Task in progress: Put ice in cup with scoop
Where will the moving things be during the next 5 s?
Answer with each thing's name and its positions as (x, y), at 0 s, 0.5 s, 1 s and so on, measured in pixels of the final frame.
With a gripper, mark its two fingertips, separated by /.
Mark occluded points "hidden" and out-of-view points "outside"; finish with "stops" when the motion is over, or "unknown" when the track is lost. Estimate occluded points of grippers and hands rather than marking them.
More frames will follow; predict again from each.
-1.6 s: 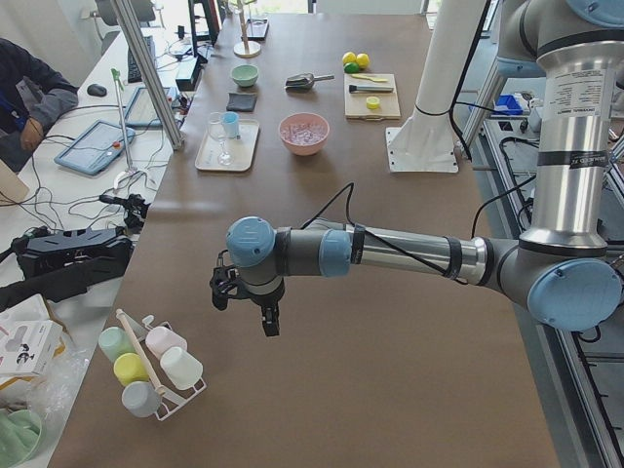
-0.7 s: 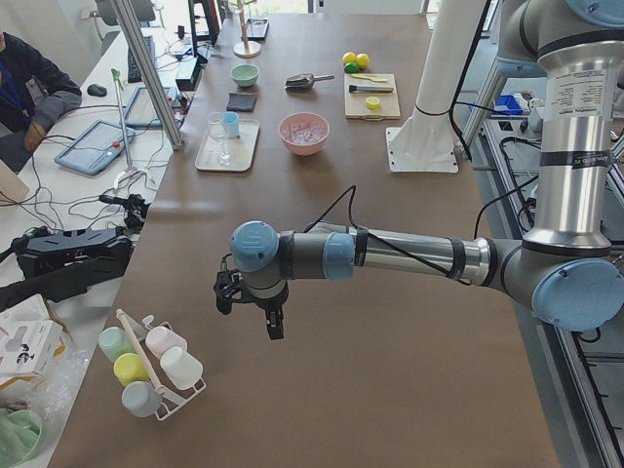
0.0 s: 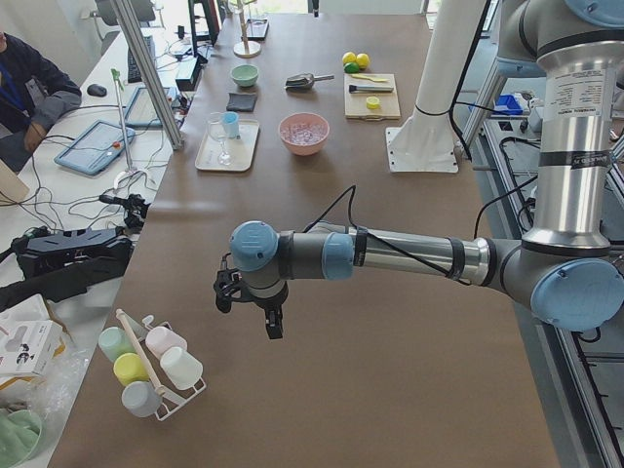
metal scoop: (303, 81) (303, 81) (303, 81) (303, 81) (303, 81) (303, 81) (302, 77) (298, 68) (294, 59) stops
robot's left gripper: (278, 330)/(277, 295) (277, 311)/(281, 279) (274, 272)/(285, 245) (279, 230)/(297, 210) (292, 200)/(314, 187) (299, 178)/(322, 170) (307, 171)/(329, 165) (299, 167)/(320, 165) (294, 163)/(315, 162) (293, 160)/(314, 158) (296, 156)/(317, 154)
robot's right gripper: (319, 18)/(318, 12) (316, 29)/(316, 22) (313, 52)/(314, 45) (321, 78)/(322, 70) (325, 85)/(326, 75) (326, 87)/(327, 77) (327, 85)/(327, 82) (325, 77)/(325, 75) (321, 63)/(320, 61) (313, 56)/(310, 54) (307, 52)/(303, 50)

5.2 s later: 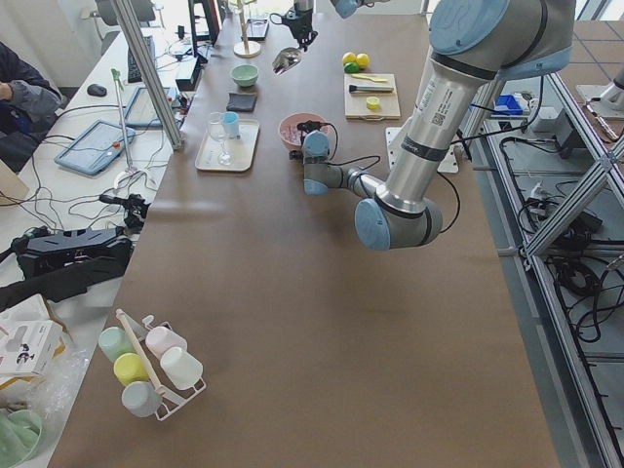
metal scoop: (289, 58) (296, 72) (302, 79) (303, 77) (303, 77) (304, 82) (305, 88) (306, 95) (305, 101) (304, 106) (304, 111)
robot's right gripper: (307, 52)/(303, 51) (310, 55)/(305, 54) (311, 62)/(307, 62) (313, 48)/(308, 49) (309, 49)/(305, 49) (315, 59)/(310, 59) (314, 61)/(309, 61) (314, 66)/(309, 66) (312, 70)/(307, 70) (311, 77)/(306, 76) (312, 83)/(307, 83)

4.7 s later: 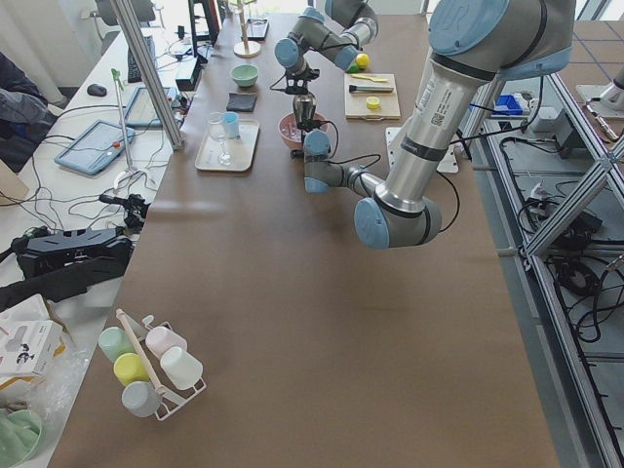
metal scoop: (304, 108) (303, 113) (303, 118) (302, 120) (301, 121) (301, 119) (300, 118) (299, 115) (298, 113) (289, 103) (280, 94)
robot's right gripper: (311, 79)/(307, 79) (312, 85)/(307, 85) (311, 93)/(306, 93) (311, 99)/(306, 98) (309, 102)/(304, 101) (310, 102)/(305, 101) (310, 102)/(305, 101) (310, 100)/(305, 99) (310, 101)/(305, 100) (311, 100)/(307, 98) (305, 96)/(301, 94)

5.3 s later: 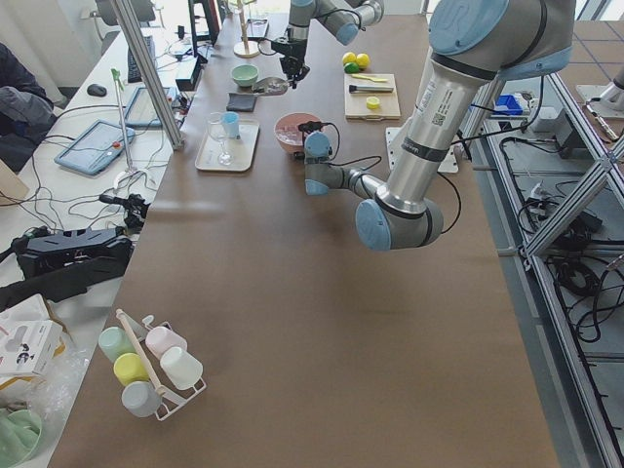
metal scoop: (273, 87) (256, 84) (242, 81) (242, 85) (243, 89) (245, 92) (247, 96) (246, 97) (243, 97) (250, 87) (260, 73)
robot's left gripper: (299, 157)/(320, 154) (299, 157)/(320, 154) (300, 157)/(321, 154) (300, 158)/(321, 155) (300, 158)/(322, 155) (301, 159)/(322, 156) (301, 159)/(322, 157) (301, 159)/(322, 157) (300, 160)/(322, 157) (285, 174)/(306, 167) (259, 202)/(279, 190)
robot's right gripper: (296, 89)/(292, 88) (283, 81)/(280, 79) (270, 80)/(268, 78) (267, 79)/(265, 77) (269, 78)/(267, 75) (276, 79)/(274, 77) (278, 81)/(276, 79) (274, 81)/(272, 79) (271, 80)/(269, 78) (269, 75)/(267, 73) (279, 64)/(278, 61)

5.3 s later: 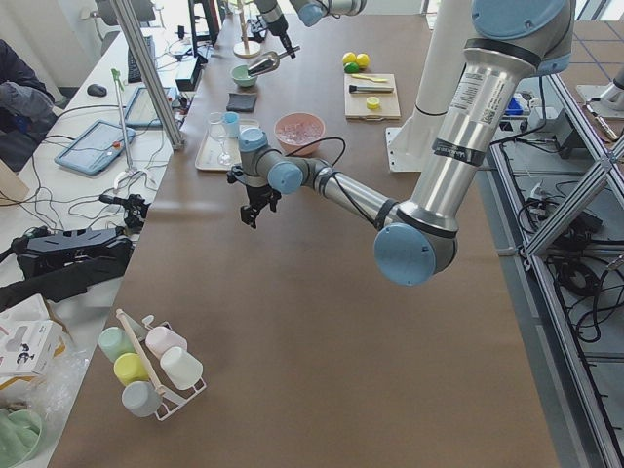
metal scoop: (267, 63) (280, 62) (291, 62) (293, 69) (296, 76) (298, 81) stops
robot's left gripper: (253, 228)/(271, 213) (256, 270)/(267, 244) (258, 307)/(261, 275) (259, 315)/(260, 281) (265, 323)/(266, 289) (270, 330)/(270, 296) stops
robot's right gripper: (296, 57)/(295, 54) (313, 59)/(313, 56) (319, 70)/(319, 67) (316, 80)/(316, 77) (317, 83)/(318, 80) (321, 85)/(322, 83) (324, 88)/(325, 85) (319, 85)/(321, 76) (300, 55)/(301, 46) (300, 19)/(297, 10) (313, 10)/(313, 2)

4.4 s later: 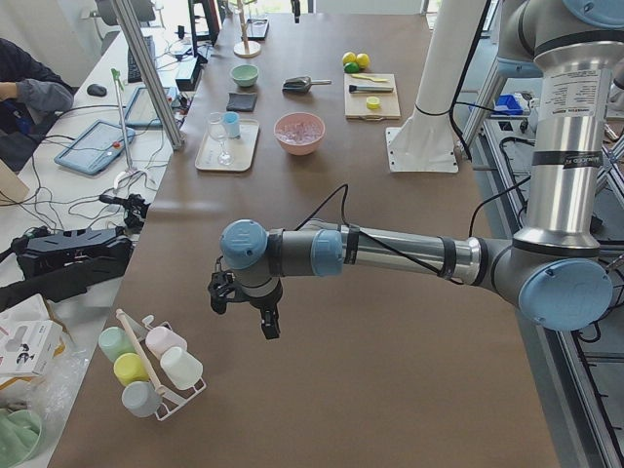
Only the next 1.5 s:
robot's right gripper: (299, 25)/(296, 16) (311, 9)/outside (317, 13)/(317, 5) (317, 12)/(316, 5)

